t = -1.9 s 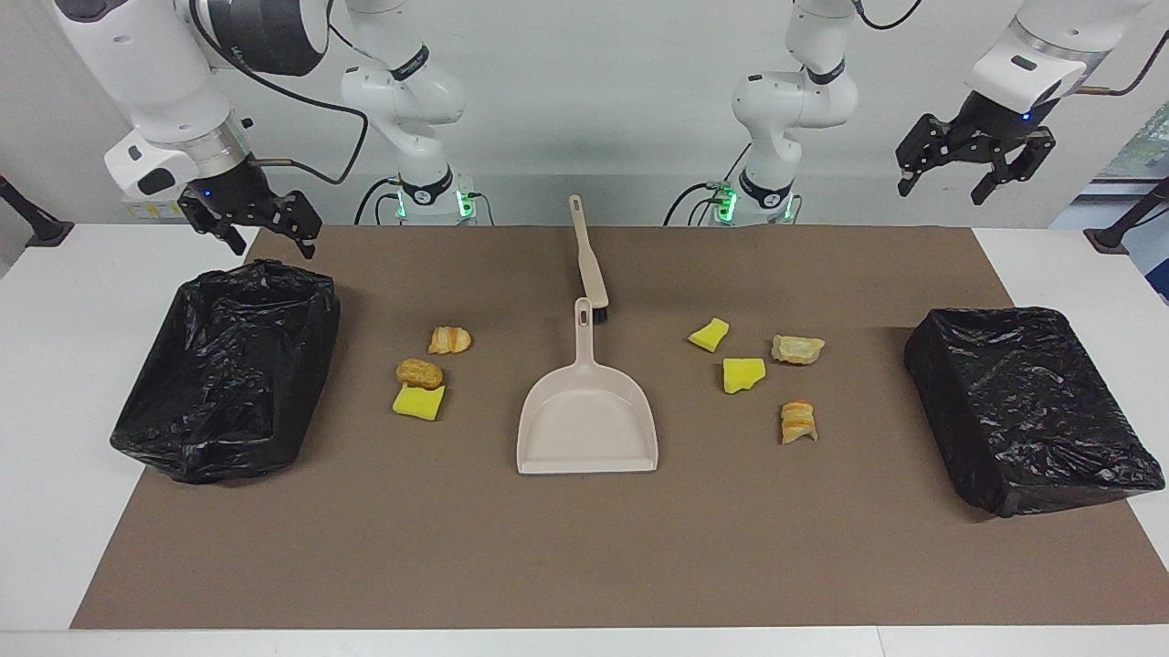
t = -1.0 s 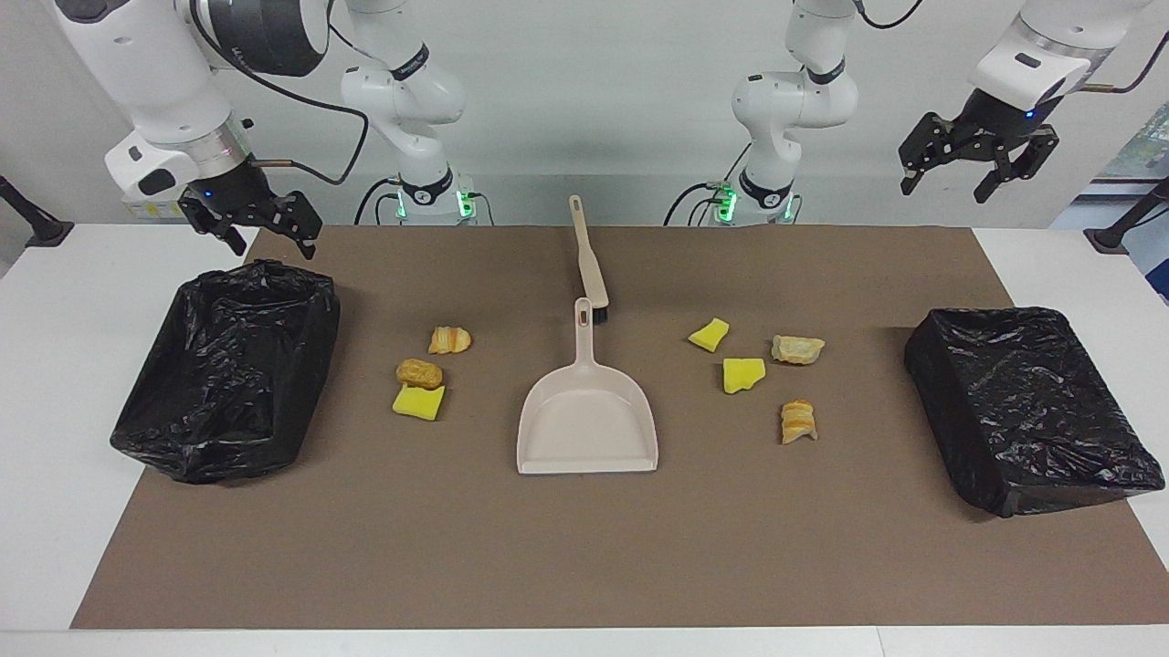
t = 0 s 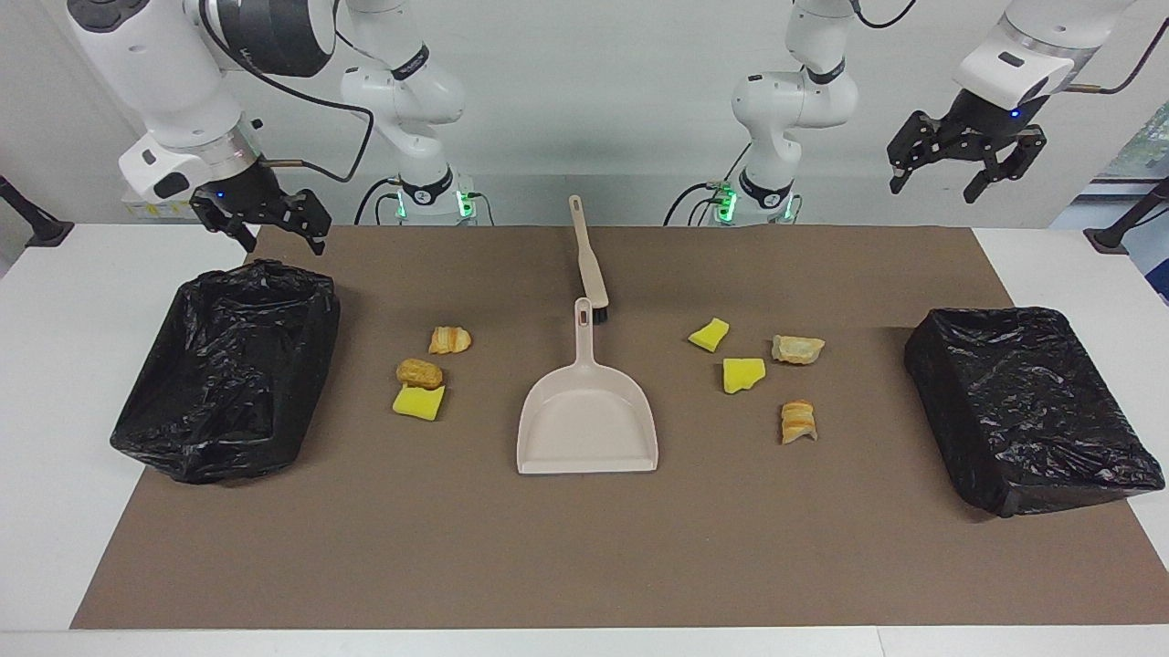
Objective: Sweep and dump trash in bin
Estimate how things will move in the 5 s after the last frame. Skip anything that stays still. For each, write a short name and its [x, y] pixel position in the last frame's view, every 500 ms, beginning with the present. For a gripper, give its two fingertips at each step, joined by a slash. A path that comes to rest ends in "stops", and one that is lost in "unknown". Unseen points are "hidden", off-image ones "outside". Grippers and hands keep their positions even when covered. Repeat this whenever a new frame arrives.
beige dustpan: [586, 407] [586, 407] [586, 407] [586, 407] [586, 407] [586, 407] [586, 407] [586, 405] [562, 410] [509, 417] [455, 428]
robot's left gripper: [900, 189]/[968, 197] [894, 188]/[962, 197] [891, 186]/[959, 194] [888, 185]/[956, 194] [886, 185]/[954, 194] [874, 183]/[941, 192] [874, 183]/[941, 192] [872, 183]/[939, 193] [871, 183]/[938, 192] [865, 183]/[930, 193] [710, 207]/[766, 214]
robot's right gripper: [255, 248]/[318, 251] [276, 255]/[340, 255] [350, 274]/[409, 266] [427, 291]/[482, 287] [499, 308]/[553, 307] [553, 334]/[604, 336] [571, 353]/[600, 356] [581, 337]/[602, 338] [566, 334]/[583, 335] [490, 333]/[508, 331] [401, 350]/[420, 343]

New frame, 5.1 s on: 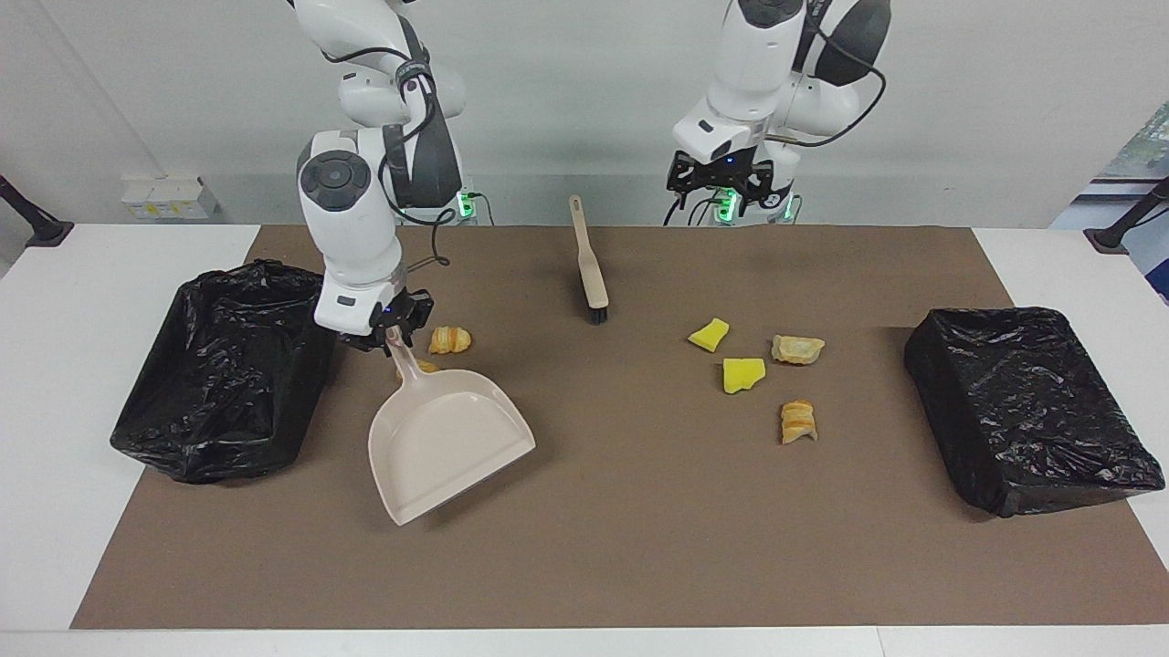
beige dustpan: [444, 431] [442, 412] [449, 387] [463, 369] [484, 359] [527, 350] [559, 355] [586, 362] stops
beige hand brush: [590, 263] [590, 263] [590, 263] [590, 263] [597, 267] [664, 297] [783, 338] [877, 356] [853, 348] [787, 337] [706, 329]
small yellow sponge piece: [709, 334] [709, 334] [709, 334] [709, 334] [709, 334] [709, 334] [709, 334] [709, 334] [709, 334] [706, 333] [673, 328]
larger yellow sponge piece: [743, 374] [743, 374] [743, 374] [743, 374] [743, 374] [743, 374] [743, 374] [743, 374] [743, 374] [727, 384] [693, 398]
pale bread piece: [796, 349] [796, 349] [796, 349] [796, 349] [796, 349] [796, 349] [796, 349] [796, 349] [796, 349] [752, 352] [682, 354]
robot's left gripper: [684, 207]/[738, 213] [601, 208]/[648, 209] [561, 224]/[602, 223] [566, 236]/[596, 235] [581, 238]/[592, 238] [653, 262]/[666, 261] [771, 296]/[785, 297] [875, 311]/[889, 313] [849, 306]/[863, 307] [771, 301]/[784, 299] [679, 292]/[691, 291]
robot's right gripper: [388, 353]/[406, 345] [362, 355]/[377, 342] [363, 354]/[371, 338] [383, 353]/[386, 337] [403, 352]/[405, 336] [457, 343]/[456, 328] [487, 346]/[486, 332] [525, 346]/[526, 333] [524, 347]/[526, 333] stops

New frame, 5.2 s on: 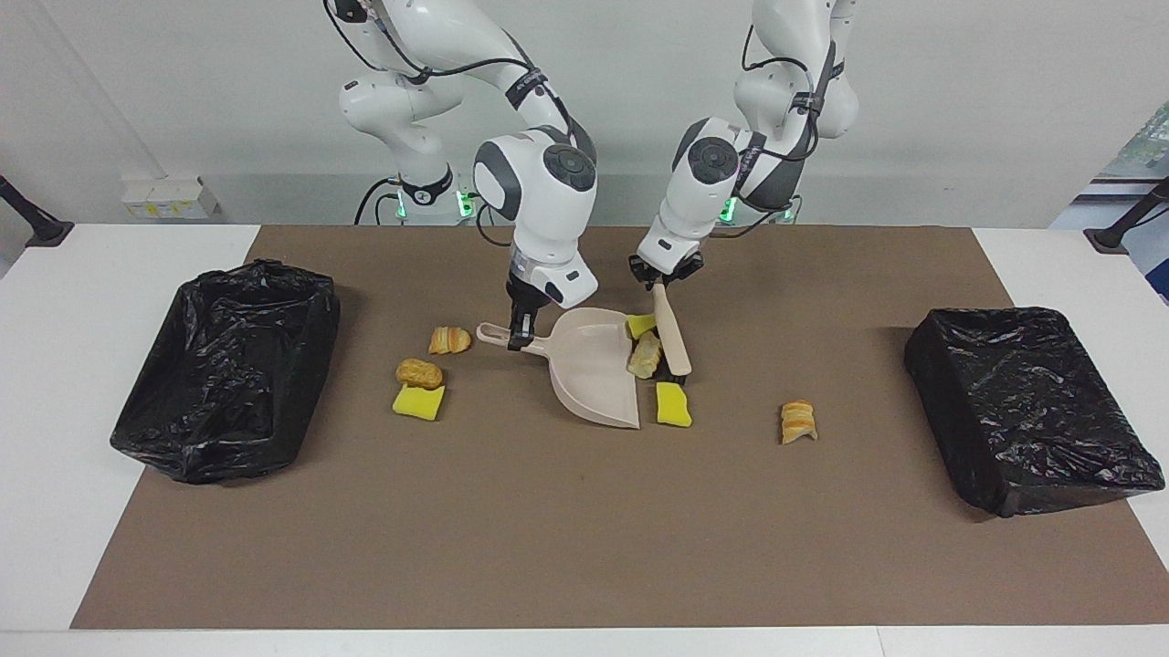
beige hand brush: [669, 327] [643, 319] [698, 326] [816, 364] [836, 390] [769, 389] [663, 358] [617, 321] [648, 299] [656, 308] [627, 337]
small yellow sponge piece: [643, 325] [634, 328] [643, 330] [647, 330] [647, 330] [647, 330] [644, 330] [637, 328] [637, 328] [633, 330] [621, 336]
larger yellow sponge piece: [672, 405] [655, 406] [652, 407] [652, 407] [652, 407] [645, 406] [609, 398] [557, 383] stops
pale bread piece: [645, 354] [626, 362] [629, 363] [630, 363] [630, 363] [630, 363] [615, 351] [581, 323] stops
striped croissant piece: [798, 422] [798, 422] [798, 422] [798, 422] [793, 421] [748, 411] [641, 379] [579, 350] stops
robot's left gripper: [648, 288]/[660, 287] [619, 278]/[631, 278] [664, 277]/[678, 276] [802, 321]/[815, 321] [841, 355]/[854, 356] [752, 353]/[766, 353] [640, 314]/[653, 314] [595, 286]/[608, 286] [629, 257]/[641, 253] [626, 279]/[636, 274] [604, 302]/[616, 300]
robot's right gripper: [513, 349]/[514, 336] [494, 358]/[494, 344] stops

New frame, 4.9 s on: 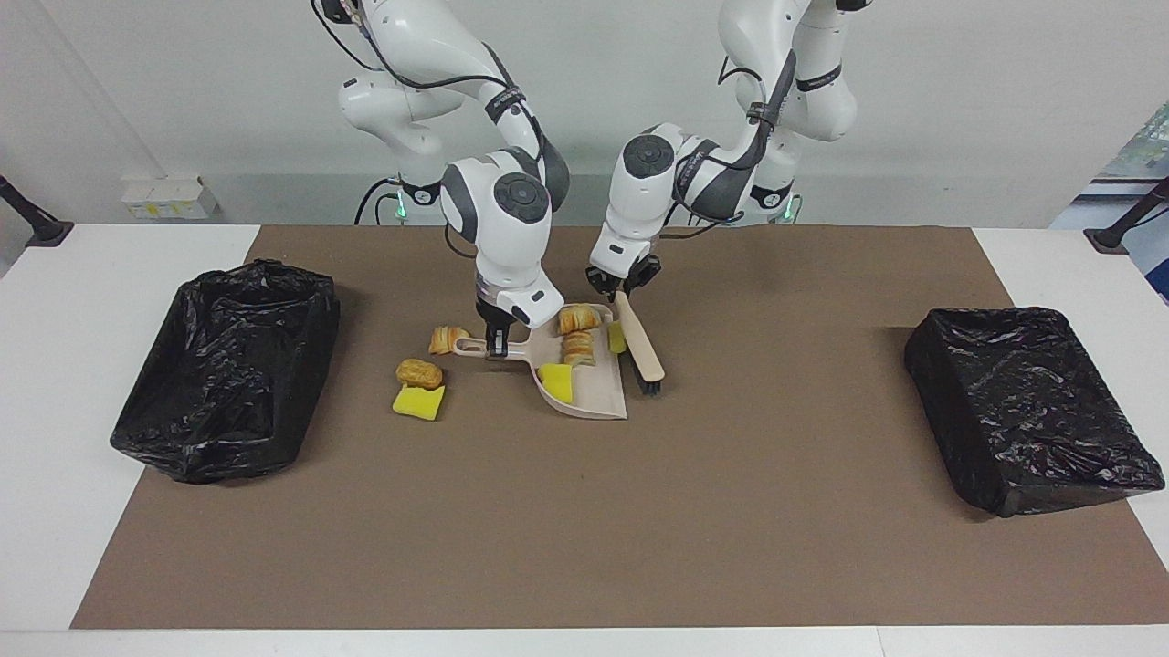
beige dustpan: [564, 358] [559, 358] [550, 359] [542, 360] stops
beige hand brush: [634, 334] [603, 348] [609, 358] [642, 356] [668, 354] [652, 355] [612, 333] [589, 315] [597, 308] [623, 289] [650, 268]
small yellow sponge piece: [621, 336] hidden hidden hidden [621, 403] [614, 402] [592, 396] [574, 391] stops
larger yellow sponge piece: [555, 381] [550, 380] [541, 381] [532, 382] stops
pale bread piece: [579, 319] [572, 319] [564, 319] [557, 320] [550, 319] stops
striped croissant piece: [577, 347] [570, 347] [563, 348] [555, 350] [549, 348] stops
robot's left gripper: [611, 299]/[623, 297] [582, 309]/[595, 308] [580, 316]/[594, 315] [606, 307]/[620, 305] [656, 315]/[669, 314] [646, 319]/[659, 320] [609, 294]/[622, 296] [588, 276]/[600, 279] [594, 270]/[607, 272] [621, 243]/[635, 245] [641, 224]/[655, 225]
robot's right gripper: [492, 359]/[492, 345] [487, 361]/[486, 346] [478, 361]/[477, 346] [462, 365]/[462, 350] stops

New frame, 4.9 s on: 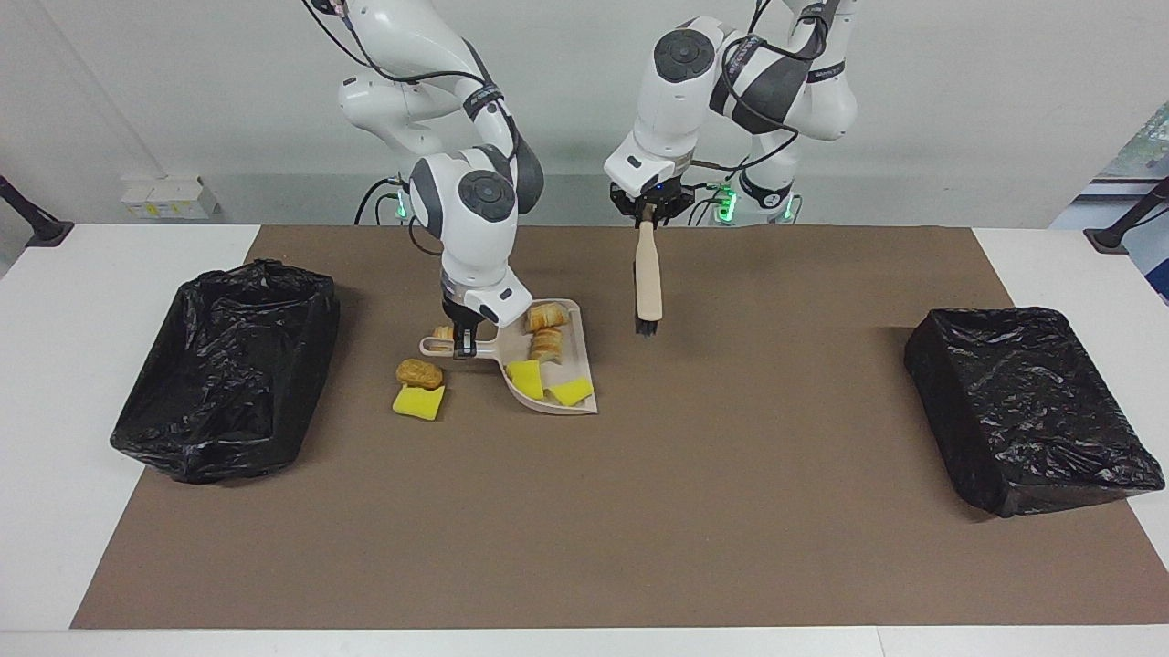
beige dustpan: [535, 356] [535, 356] [533, 354] [520, 359] [472, 363] [369, 366] [253, 343] [186, 332] [159, 322] [141, 300] [203, 322]
beige hand brush: [647, 270] [659, 263] [633, 252] [629, 250] stops
small yellow sponge piece: [572, 391] [572, 391] [570, 391] [556, 397] [512, 405] [401, 410] [273, 388] [218, 377] [237, 388] [247, 391] [247, 391]
larger yellow sponge piece: [526, 378] [526, 378] [524, 378] [510, 381] [462, 388] [355, 394] [232, 367] [173, 354] [192, 371] [210, 376] [192, 387]
pale bread piece: [548, 316] [548, 316] [546, 316] [536, 319] [502, 321] [406, 323] [298, 300] [235, 294] [247, 322] [278, 345] [278, 345]
striped croissant piece: [546, 345] [546, 345] [544, 343] [534, 348] [496, 352] [398, 357] [284, 334] [225, 324] [235, 351] [263, 374] [263, 374]
robot's left gripper: [639, 225]/[653, 226] [647, 223]/[660, 223] [619, 221]/[631, 221] [614, 221]/[625, 221] [613, 224]/[624, 223] [606, 224]/[644, 222] [666, 244]/[714, 245] [760, 233]/[816, 239] [818, 195]/[880, 205] [846, 197]/[912, 206] [855, 198]/[922, 206]
robot's right gripper: [460, 358]/[459, 344] [460, 358]/[459, 343] [459, 358]/[458, 343] [445, 359]/[445, 344] [390, 360]/[393, 344] [270, 362]/[277, 346] [144, 325]/[155, 309] [68, 292]/[80, 276] [50, 289]/[62, 273] [2, 242]/[15, 225] [80, 279]/[92, 264]

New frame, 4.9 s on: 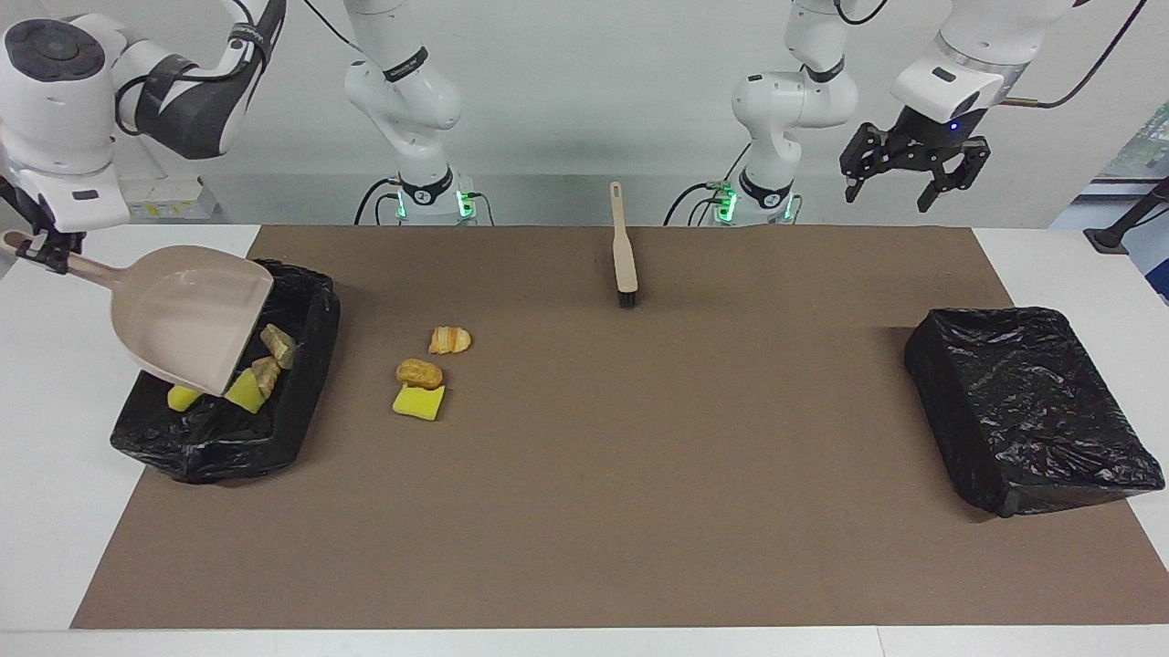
beige dustpan: [175, 312] [294, 355] [426, 398] [517, 410] [577, 415] [626, 416] [633, 409] stops
robot's left gripper: [854, 198]/[921, 206] [855, 198]/[922, 206] [869, 198]/[936, 207] [869, 198]/[936, 207] [873, 199]/[940, 207] [873, 199]/[940, 207] [871, 199]/[938, 207] [871, 199]/[938, 207] [839, 211]/[905, 220] [687, 282]/[742, 285] [610, 331]/[656, 331]
robot's right gripper: [57, 269]/[69, 254] [186, 308]/[199, 294] [347, 336]/[362, 324] [465, 334]/[482, 328] [551, 337]/[567, 334] [609, 342]/[626, 342] [620, 337]/[637, 337] [592, 341]/[637, 340] [508, 329]/[562, 323] [472, 293]/[523, 286] [466, 268]/[512, 262]

